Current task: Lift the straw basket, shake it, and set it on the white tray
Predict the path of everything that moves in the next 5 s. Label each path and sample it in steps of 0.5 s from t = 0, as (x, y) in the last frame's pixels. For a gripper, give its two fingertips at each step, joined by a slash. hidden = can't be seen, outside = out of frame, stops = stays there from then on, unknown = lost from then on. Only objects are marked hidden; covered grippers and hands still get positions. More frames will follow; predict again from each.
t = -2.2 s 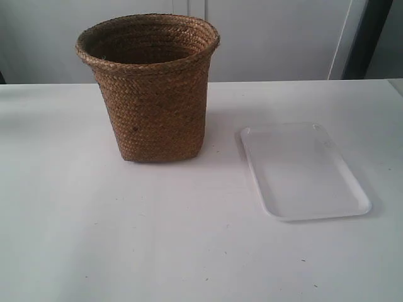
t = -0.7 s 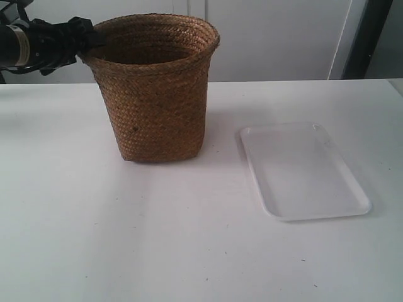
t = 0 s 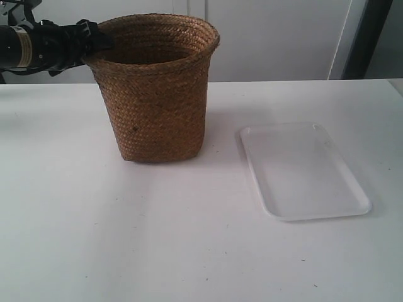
brown straw basket: (151, 86) (151, 86) (156, 85) (158, 86) (161, 87) (167, 88) (170, 105) (164, 154) (167, 132) (163, 129) (160, 120)
red cylinders: hidden hidden hidden hidden hidden hidden (181, 150) (180, 202) (181, 179) (182, 174) (183, 147)
robot's left gripper: (128, 69)/(155, 47) (128, 66)/(154, 44) (140, 59)/(147, 53) (143, 63)/(150, 58) (151, 64)/(158, 60) (165, 68)/(171, 64) (143, 87)/(154, 89) (96, 156)/(108, 163) (91, 140)/(102, 148) (82, 141)/(93, 150) (74, 135)/(85, 145)
robot's right gripper: outside outside (291, 57)/(303, 64) (177, 56)/(204, 76) (157, 58)/(189, 75) (160, 84)/(169, 88) (178, 60)/(188, 60) (211, 161)/(218, 159) (227, 144)/(234, 141) (226, 139)/(233, 135) (216, 127)/(224, 123)

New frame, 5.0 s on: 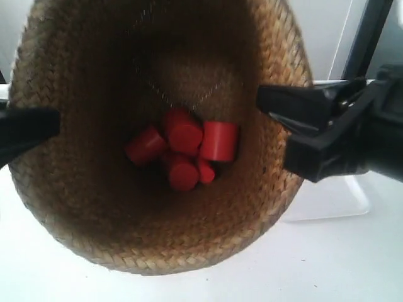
brown straw basket: (160, 120) (169, 113) (187, 150) (186, 144) (180, 122) (185, 141) (223, 127) (277, 73) (301, 93) (310, 100) (315, 104)
red cylinders: (183, 147) (192, 133) (214, 153) (195, 178) (180, 171) (181, 194) (217, 185) (269, 135) hidden hidden hidden
robot's left gripper: (74, 135)/(85, 145) (83, 127)/(95, 137) (96, 146)/(107, 158) (98, 150)/(110, 161) (80, 140)/(94, 147) (101, 160)/(115, 168) (120, 65)/(136, 67) (193, 64)/(211, 67) (243, 94)/(258, 96) (274, 98)/(289, 100) (257, 87)/(304, 95)
robot's right gripper: (216, 127)/(224, 123) (218, 121)/(226, 116) (260, 113)/(267, 109) (256, 131)/(263, 128) (242, 158)/(249, 154) (245, 154)/(251, 150) (289, 62)/(297, 62) (379, 34)/(389, 34) (379, 77)/(387, 77) (385, 103)/(392, 104) (360, 97)/outside

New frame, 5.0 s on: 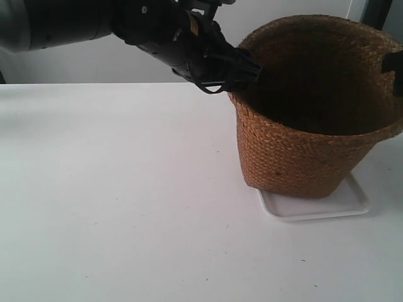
robot's left gripper: (257, 87)/(304, 95) (253, 69)/(300, 76) (248, 46)/(294, 55) outside (50, 8)/(95, 21) (2, 140)/(29, 182) (24, 223)/(53, 271) (32, 276)/outside outside outside outside
robot's right gripper: (360, 97)/outside (354, 58)/outside (352, 28)/(400, 33) outside outside stops

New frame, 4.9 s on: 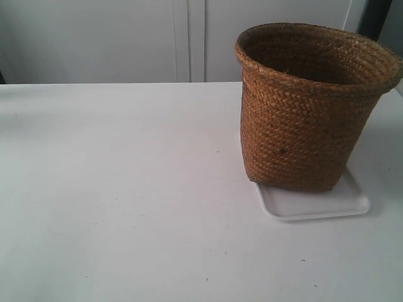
robot's right gripper: outside outside outside outside (361, 261)/(400, 246) (390, 228)/outside (401, 225)/outside (400, 226)/outside (398, 229)/outside (374, 269)/outside (374, 269)/outside

